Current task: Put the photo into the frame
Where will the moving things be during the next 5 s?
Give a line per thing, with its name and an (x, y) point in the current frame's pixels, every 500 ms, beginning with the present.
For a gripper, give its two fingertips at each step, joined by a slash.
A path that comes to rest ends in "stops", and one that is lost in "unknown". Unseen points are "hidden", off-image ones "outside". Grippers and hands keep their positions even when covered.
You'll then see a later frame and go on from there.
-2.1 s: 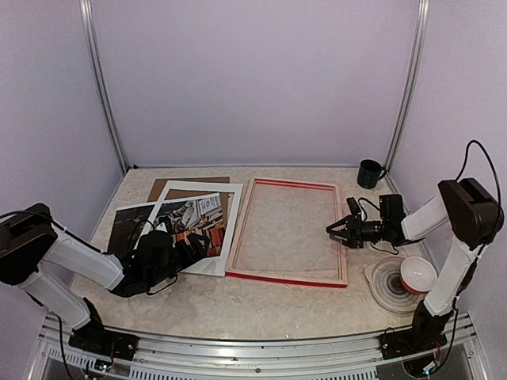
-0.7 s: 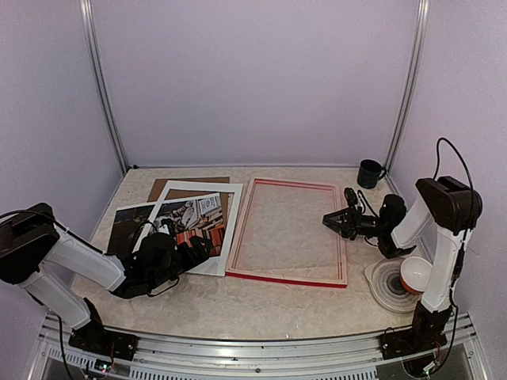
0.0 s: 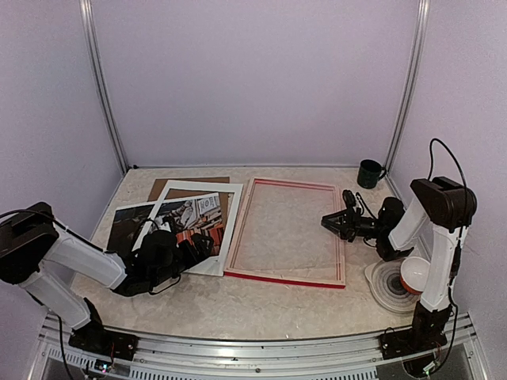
robot's right gripper: (323, 220)/(322, 223) (318, 226)/(318, 232) (319, 220)/(325, 229) (320, 224)/(322, 232) (321, 228)/(321, 229) (320, 222)/(320, 223) (318, 219)/(318, 220) (317, 224)/(317, 226) (315, 225)/(315, 231) (314, 220)/(317, 229) (313, 220)/(315, 229)

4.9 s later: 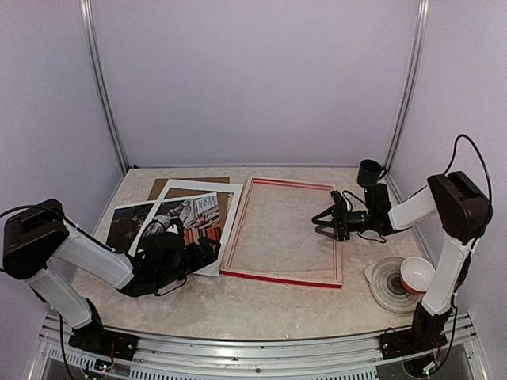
clear plastic sheet: (285, 227) (284, 223) (284, 221) (283, 215) (283, 214) (283, 220) (283, 224) stops
robot's right gripper: (313, 221)/(316, 230) (313, 219)/(313, 225) (313, 217)/(312, 221) (312, 219)/(312, 220) (312, 214)/(312, 215) (311, 221)/(312, 222) (312, 227)/(312, 228) (313, 231)/(313, 233) stops

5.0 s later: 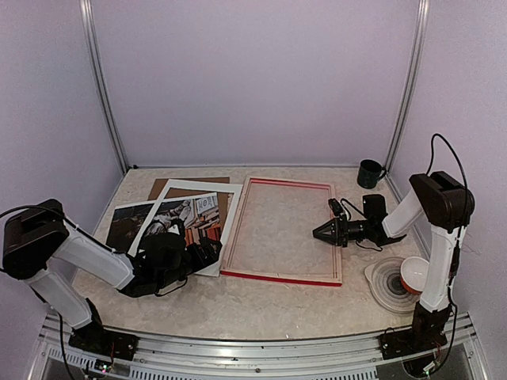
robot's right gripper: (314, 233)/(315, 235) (314, 226)/(314, 228) (313, 224)/(313, 226) (311, 223)/(311, 225) (308, 227)/(309, 232) (307, 225)/(310, 232) (307, 224)/(313, 232) (306, 221)/(316, 230) (303, 218)/(312, 228) (301, 214)/(305, 222) (302, 215)/(304, 219)

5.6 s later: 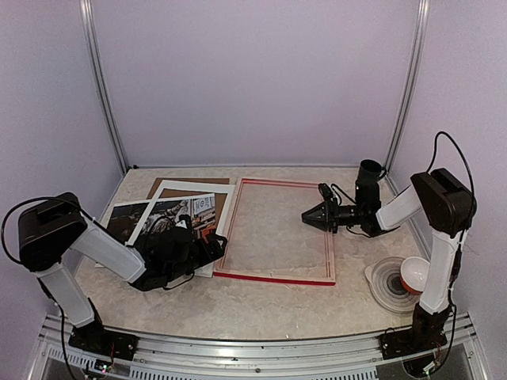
robot's left gripper: (204, 251)/(226, 240) (211, 241)/(230, 231) (217, 236)/(231, 228) (217, 235)/(233, 228) (217, 235)/(233, 227) stops
robot's right gripper: (302, 217)/(303, 220) (302, 217)/(302, 220) (301, 215)/(301, 218) (301, 217)/(302, 222) (300, 219)/(304, 228) (301, 217)/(308, 227) (299, 220)/(310, 229) (302, 224)/(316, 231) (304, 223)/(319, 228) (304, 224)/(320, 228) (307, 226)/(324, 227)

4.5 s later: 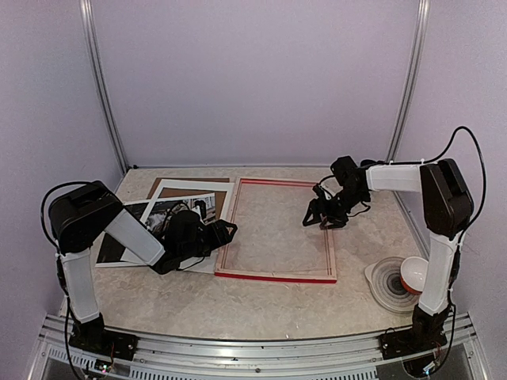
robot's left gripper: (221, 236)/(236, 228) (221, 236)/(236, 228) (221, 236)/(236, 228) (221, 235)/(236, 228) (221, 236)/(236, 228) (225, 239)/(240, 231) (223, 237)/(240, 229) (198, 222)/(227, 221) (187, 243)/(216, 258) (194, 253)/(225, 263) (217, 229)/(245, 232)
robot's right gripper: (304, 224)/(320, 228) (307, 225)/(325, 227) (309, 226)/(327, 225) (312, 225)/(331, 223) (316, 221)/(337, 222) (321, 222)/(341, 226) (321, 216)/(344, 222) (321, 208)/(344, 213) (319, 211)/(342, 216) (323, 211)/(347, 215) (325, 216)/(346, 219)

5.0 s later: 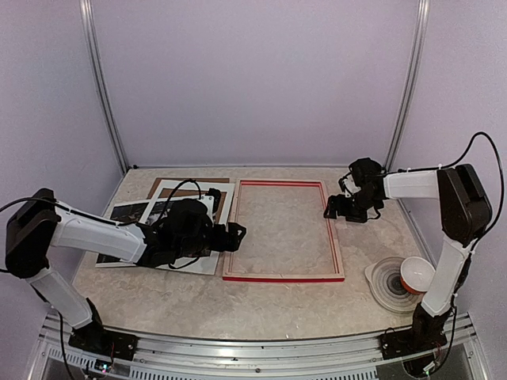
red wooden picture frame: (282, 227) (282, 227) (282, 227) (282, 227) (289, 229) (298, 232) stops
clear plastic sheet: (282, 227) (282, 227) (282, 227) (282, 227) (289, 229) (298, 232) stops
robot's left gripper: (218, 228)/(245, 231) (227, 234)/(249, 234) (227, 236)/(249, 235) (231, 238)/(252, 237) (237, 240)/(259, 240) (186, 204)/(212, 197) (141, 211)/(165, 197) (135, 223)/(158, 207) (134, 234)/(155, 217) (140, 237)/(159, 218) (147, 238)/(167, 220)
robot's right gripper: (324, 216)/(346, 219) (324, 218)/(341, 221) (324, 223)/(339, 225) (328, 224)/(340, 225) (336, 224)/(348, 226) (336, 211)/(361, 214) (261, 198)/(285, 201) (218, 225)/(241, 232) (206, 225)/(229, 236) stops

